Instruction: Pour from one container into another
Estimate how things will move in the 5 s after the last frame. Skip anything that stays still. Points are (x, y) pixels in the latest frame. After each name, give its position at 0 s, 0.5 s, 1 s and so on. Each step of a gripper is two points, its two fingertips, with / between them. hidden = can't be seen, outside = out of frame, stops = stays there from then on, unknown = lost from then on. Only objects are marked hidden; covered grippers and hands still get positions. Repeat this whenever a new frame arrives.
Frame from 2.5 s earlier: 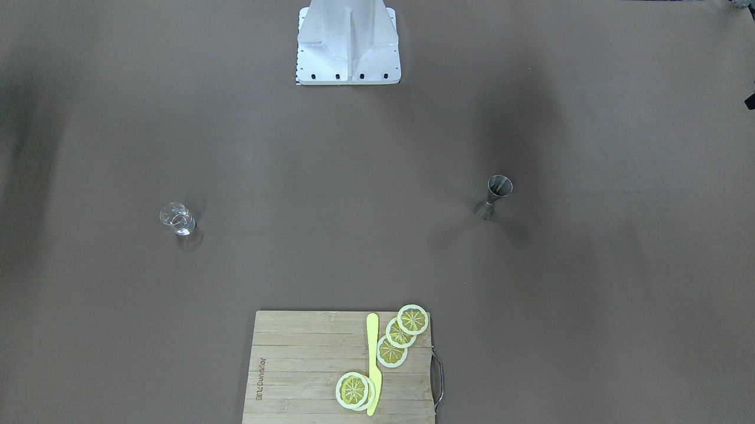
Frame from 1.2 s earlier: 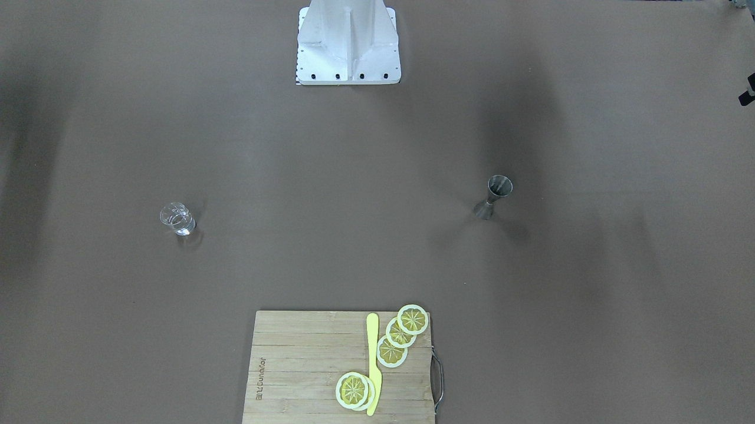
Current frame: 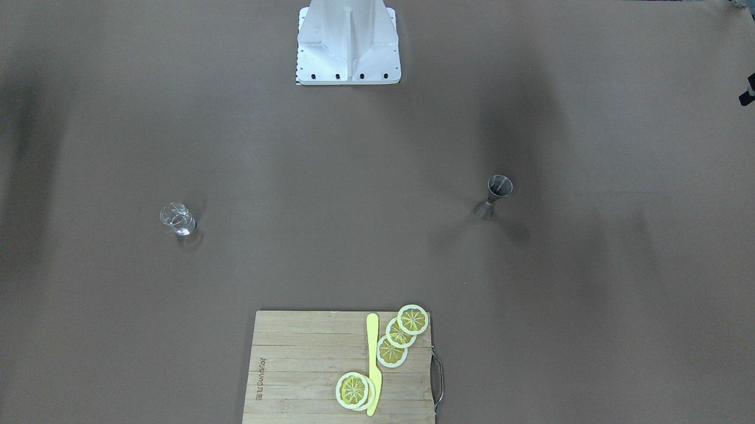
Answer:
robot's left gripper: outside/(743, 102) outside/(742, 103) outside/(742, 104) outside/(750, 112) outside/(754, 131) outside/(722, 157) (734, 198)/(685, 174) (723, 202)/(675, 174) (717, 205)/(674, 171) (669, 224)/(637, 188) (624, 222)/(602, 188)
robot's right gripper: outside outside outside outside outside (2, 163)/outside (22, 169)/outside (52, 180)/(3, 210) (50, 184)/(3, 220) (49, 189)/(11, 230) (70, 188)/(40, 231)

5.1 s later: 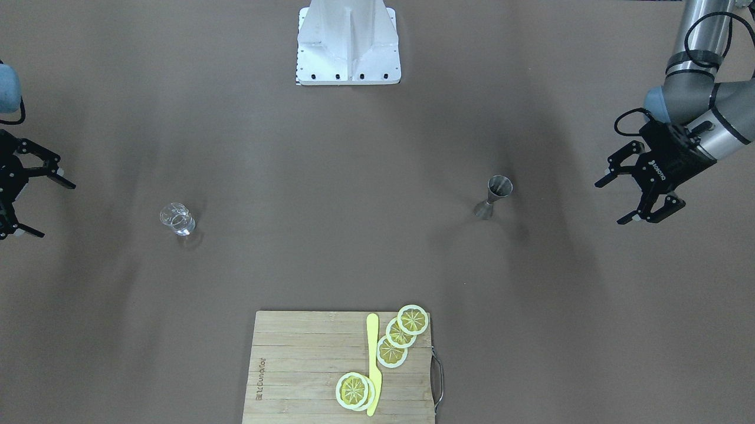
robot's left gripper: (618, 222)/(597, 188) (549, 223)/(535, 189) (527, 212)/(516, 179) (528, 213)/(517, 181) (524, 219)/(508, 188) (507, 206)/(491, 177) (513, 207)/(495, 178) (507, 210)/(488, 181) (501, 212)/(483, 185) (497, 215)/(479, 188) (498, 217)/(479, 190)
robot's right gripper: (71, 189)/(42, 232) (88, 195)/(63, 238) (115, 191)/(97, 234) (130, 191)/(118, 232) (142, 193)/(132, 232) (157, 200)/(146, 238) (170, 194)/(159, 232) (173, 199)/(162, 236) (182, 209)/(171, 246) (188, 206)/(178, 243) (189, 205)/(179, 242)

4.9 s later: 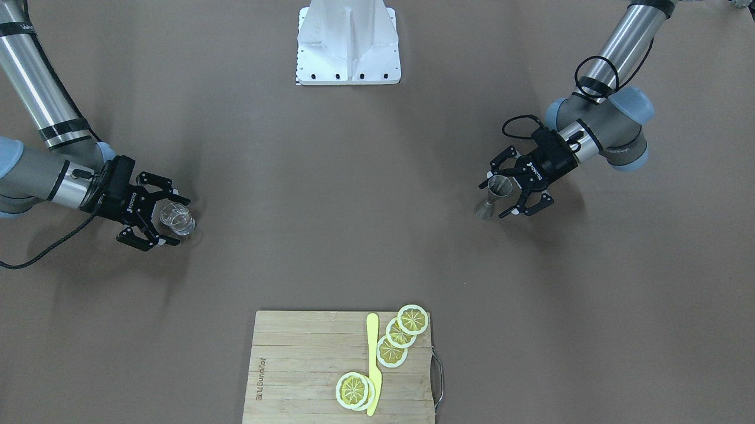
small clear glass cup: (178, 219) (178, 219) (178, 219) (177, 218) (177, 218) (177, 217) (172, 216) (164, 216) (141, 218) (117, 220) (105, 224)
robot's left gripper: (499, 217)/(480, 190) (499, 213)/(478, 187) (512, 206)/(488, 179) (513, 205)/(486, 180) (514, 193)/(486, 168) (527, 164)/(496, 141) (527, 175)/(490, 157) (516, 177)/(478, 164) (516, 175)/(478, 165) (525, 186)/(487, 180) (520, 195)/(481, 191)
robot's right gripper: (189, 205)/(179, 242) (188, 205)/(179, 240) (188, 206)/(180, 238) (189, 207)/(181, 239) (191, 207)/(183, 238) (192, 207)/(185, 236) (193, 211)/(188, 231) (181, 213)/(175, 234) (162, 215)/(155, 237) (138, 216)/(130, 240) (122, 217)/(112, 243)

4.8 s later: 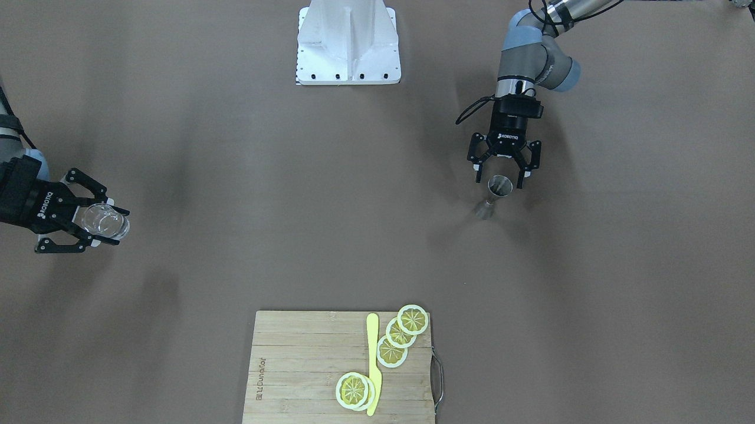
small clear glass cup: (105, 221) (104, 228) (104, 235) (104, 223) (105, 204) (105, 184) (132, 155) (165, 124) (166, 121) (165, 105) (165, 86)
robot's left gripper: (519, 190)/(480, 184) (523, 205)/(484, 203) (515, 215)/(476, 213) (513, 214)/(476, 211) (504, 211)/(473, 208) (499, 205)/(474, 202) (504, 206)/(489, 204) (512, 207)/(490, 205) (511, 207)/(489, 206) (510, 209)/(490, 207) (508, 214)/(498, 213)
robot's right gripper: (129, 216)/(120, 241) (113, 222)/(102, 248) (121, 232)/(108, 257) (121, 231)/(107, 255) (110, 227)/(94, 253) (127, 194)/(109, 221) (166, 135)/(151, 163) (194, 120)/(182, 147) (192, 123)/(179, 150) (179, 108)/(165, 136) (185, 84)/(171, 112)

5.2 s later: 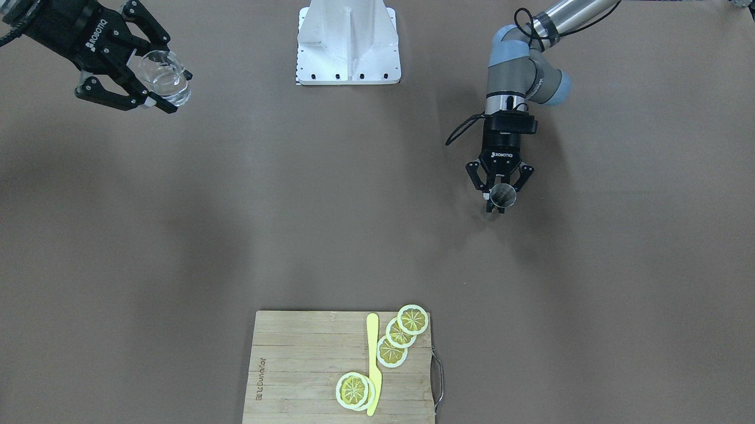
small clear glass cup: (165, 79) (169, 75) (173, 72) (169, 84) (172, 95) (197, 103) (225, 110) (266, 113) (299, 117) (324, 123) (346, 132)
steel jigger: (498, 204) (454, 193) (410, 182) (403, 178) (399, 174) (401, 167) (404, 162) (410, 166) (411, 169) (406, 171) (400, 171)
robot's left gripper: (495, 215)/(485, 214) (454, 209)/(444, 208) (416, 199)/(404, 197) (408, 196)/(396, 194) (403, 191)/(392, 189) (401, 185)/(390, 182) (406, 178)/(395, 175) (412, 183)/(401, 180) (417, 187)/(407, 184) (414, 189)/(404, 186) (400, 188)/(390, 185)
robot's right gripper: (195, 81)/(182, 110) (213, 69)/(203, 97) (196, 78)/(187, 105) (185, 99)/(174, 124) (189, 106)/(178, 131) (212, 116)/(203, 142) (224, 119)/(217, 144) (260, 123)/(255, 148) (295, 121)/(293, 147) (321, 126)/(320, 152) (337, 139)/(338, 164)

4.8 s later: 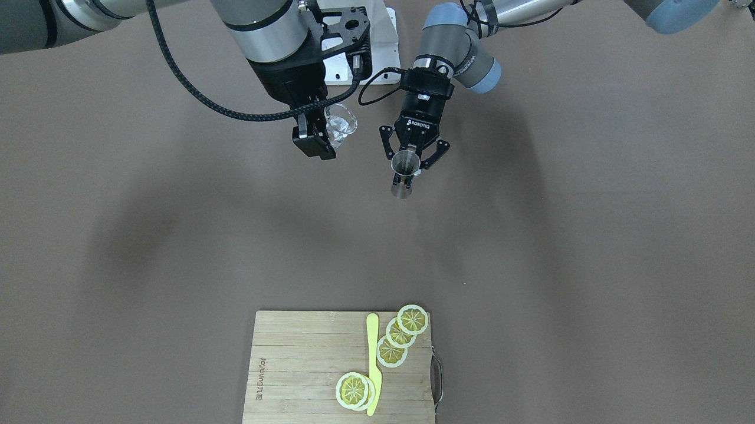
small clear glass cup: (337, 126) (353, 136) (357, 131) (360, 127) (359, 127) (359, 130) stops
steel jigger: (403, 172) (396, 170) (393, 168) (391, 165) (390, 162) (389, 160) (388, 158) stops
robot's left gripper: (407, 189)/(397, 186) (397, 186)/(387, 183) (395, 184)/(385, 181) (393, 182)/(383, 178) (392, 179)/(382, 176) (391, 175)/(381, 172) (389, 172)/(379, 169) stops
robot's right gripper: (329, 132)/(330, 158) (348, 149)/(349, 174) (352, 152)/(354, 177) (350, 135)/(352, 159) (347, 133)/(349, 155) (343, 131)/(345, 154) (346, 135)/(349, 158) (352, 144)/(354, 167) (349, 145)/(351, 168) (352, 137)/(356, 160) (347, 135)/(350, 158)

